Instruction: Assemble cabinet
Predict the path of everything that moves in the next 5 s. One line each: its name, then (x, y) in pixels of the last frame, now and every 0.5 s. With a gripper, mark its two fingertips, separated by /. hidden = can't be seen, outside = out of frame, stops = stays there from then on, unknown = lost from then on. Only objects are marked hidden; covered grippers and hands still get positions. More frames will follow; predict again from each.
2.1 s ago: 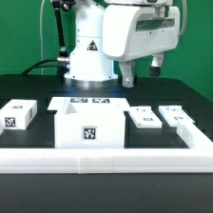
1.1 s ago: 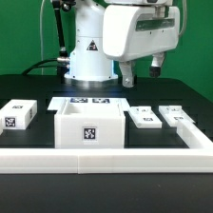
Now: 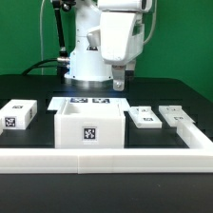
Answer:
gripper: (119, 89)/(126, 81) (112, 95)/(111, 86) (112, 96)/(110, 89) (107, 103)/(106, 95) (102, 111)/(102, 101) (103, 118)/(104, 108) (102, 118)/(103, 108) (102, 118)/(103, 108) (103, 115)/(103, 111) stops

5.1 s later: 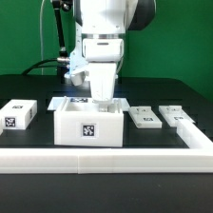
white cabinet body: (89, 122) (107, 128) (107, 127) (133, 131) (136, 132) (157, 134) (159, 134) stops
gripper: (103, 114)/(103, 113) (112, 119)/(112, 119) (114, 120)/(114, 120) (138, 125)/(137, 124) (140, 125)/(139, 124) (159, 126)/(159, 125) (160, 126)/(159, 125) (163, 132)/(155, 119) (164, 129)/(154, 114) (170, 102)/(161, 91) (169, 102)/(160, 91)

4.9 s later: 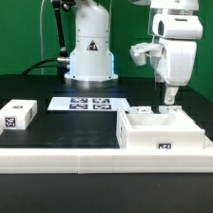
white cabinet door: (176, 116) (176, 116) (176, 116) (176, 116) (175, 114) (173, 110) (171, 107) (161, 96) (152, 98) (155, 99) (155, 100)
gripper: (169, 102)/(160, 91) (179, 101)/(171, 91) (179, 106)/(171, 95) (179, 117)/(171, 106) (176, 116)/(171, 109) (174, 113)/(173, 112) (173, 112)/(173, 111) (158, 92)/(158, 92) (149, 94)/(148, 93) (152, 95)/(151, 94) (152, 96)/(151, 95)

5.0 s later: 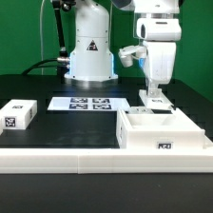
gripper: (152, 96)/(151, 95) (154, 96)/(154, 96) (155, 97)/(154, 96) (155, 94)/(154, 94) (153, 99)/(152, 98) (153, 100)/(153, 99) (153, 99)/(153, 98) stops

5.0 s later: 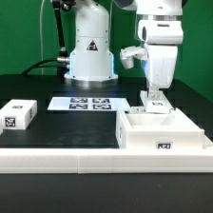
white cabinet body: (158, 134) (156, 134) (157, 134) (160, 134) (162, 134) stops
white cabinet door: (156, 102) (156, 101) (156, 103) (161, 107) (163, 108) (168, 113) (170, 116) (173, 119) (175, 122) (172, 119) (172, 119)
gripper: (152, 98)/(152, 97) (152, 97)/(151, 96) (152, 98)/(151, 97) (157, 103)/(156, 102) (157, 103)/(156, 102) (162, 109)/(162, 108) (163, 109)/(162, 108) (169, 116)/(168, 115) (170, 118)/(168, 117) (175, 125)/(164, 112) (176, 124)/(164, 110)

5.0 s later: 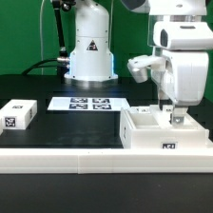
white cabinet door: (172, 119) (172, 119) (172, 119) (172, 119) (172, 119) (172, 119) (174, 121) stops
gripper: (176, 124)/(164, 110) (173, 90)/(161, 82) (162, 85)/(151, 78) (161, 86)/(151, 79) (153, 94)/(144, 86) (152, 101)/(144, 91) (154, 109)/(146, 98) (154, 111)/(146, 99) (148, 110)/(141, 99) (147, 116)/(141, 104) (145, 114)/(142, 109)

